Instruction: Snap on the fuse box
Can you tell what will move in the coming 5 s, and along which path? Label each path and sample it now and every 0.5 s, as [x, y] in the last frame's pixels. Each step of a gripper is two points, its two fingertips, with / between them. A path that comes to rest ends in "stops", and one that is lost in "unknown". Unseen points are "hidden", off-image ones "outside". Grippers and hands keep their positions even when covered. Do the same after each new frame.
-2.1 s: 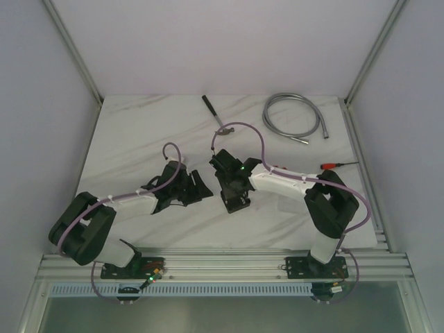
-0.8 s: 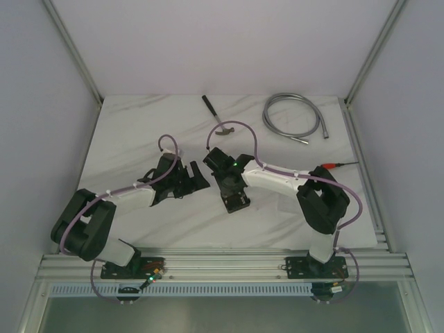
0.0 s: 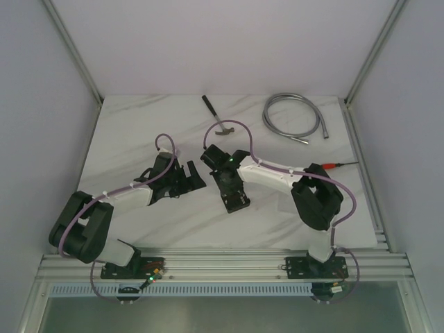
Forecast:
robot's right gripper: [229, 194]/[229, 194] [228, 195]/[229, 195] [229, 195]/[229, 194] [229, 194]/[229, 194] [229, 195]/[229, 195] [228, 194]/[229, 194] [221, 190]/[226, 188] [243, 179]/[255, 176] [270, 168]/[281, 167] [275, 170]/[282, 170] [275, 169]/[282, 169]

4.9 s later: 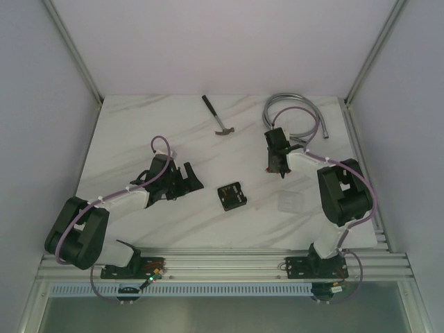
robot's right gripper: [275, 170]/[282, 170] [275, 169]/[283, 169] [277, 172]/[286, 172] [276, 170]/[285, 170] [277, 170]/[283, 169] [277, 171]/[281, 171] [269, 181]/[274, 180] stops

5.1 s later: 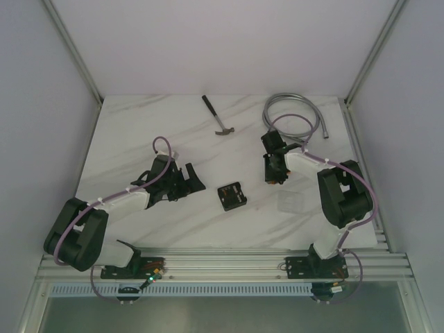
small orange fuse: [272, 182] hidden hidden hidden hidden hidden hidden hidden hidden hidden [207, 165]
robot's left gripper: [187, 194]/[204, 187] [190, 192]/[207, 185] [201, 176]/[214, 171] [211, 175]/[219, 172] [208, 172]/[214, 168] [212, 170]/[216, 167] [213, 171]/[216, 169] [214, 170]/[215, 169] [215, 169]/[215, 168] [213, 166]/[213, 166] [204, 160]/[204, 160]
robot's right gripper: [269, 182]/[275, 182] [266, 181]/[270, 181] [240, 173]/[244, 171] [220, 171]/[224, 168] [217, 173]/[220, 170] [214, 175]/[217, 171] [213, 175]/[216, 171] [213, 173]/[216, 170] [213, 172]/[216, 169] [211, 171]/[216, 167] [213, 171]/[221, 166]

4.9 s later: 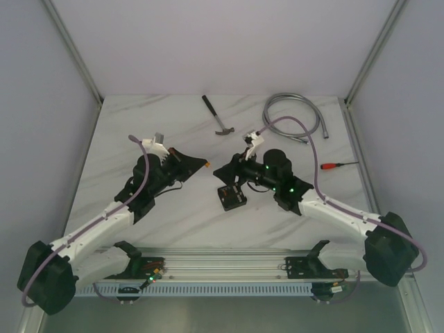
small orange fuse: [207, 164] [205, 167] [208, 165] [209, 166] [210, 165] [211, 166] [218, 173] hidden hidden [228, 192] [228, 192]
robot's left gripper: [206, 160]/[206, 160] [203, 163]/[203, 163] [205, 161]/[205, 161] [207, 161]/[207, 161] [208, 161]/[208, 161] [208, 161]/[208, 160] [190, 171]/[197, 166] [172, 175]/[192, 170] [158, 178]/[179, 171] stops
robot's right gripper: [214, 172]/[222, 166] [207, 170]/[211, 168] [208, 167]/[210, 165] [211, 166]/[211, 165] [211, 165]/[211, 165] [212, 165]/[212, 165] [219, 174]/[220, 174] [229, 176]/[231, 175] [231, 187]/[232, 187] [228, 190]/[229, 189] [228, 191]/[229, 191]

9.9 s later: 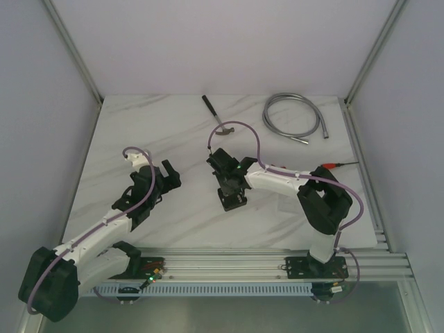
robot's right gripper: [229, 192]/[230, 191] [230, 195]/[234, 193] [228, 190]/[231, 189] [229, 191]/[230, 190] [230, 192]/[230, 192] [230, 193]/[230, 193] [230, 193]/[230, 193] [232, 191]/[233, 191] [260, 173]/[270, 171] [282, 168]/[293, 168] [282, 172]/[292, 171]

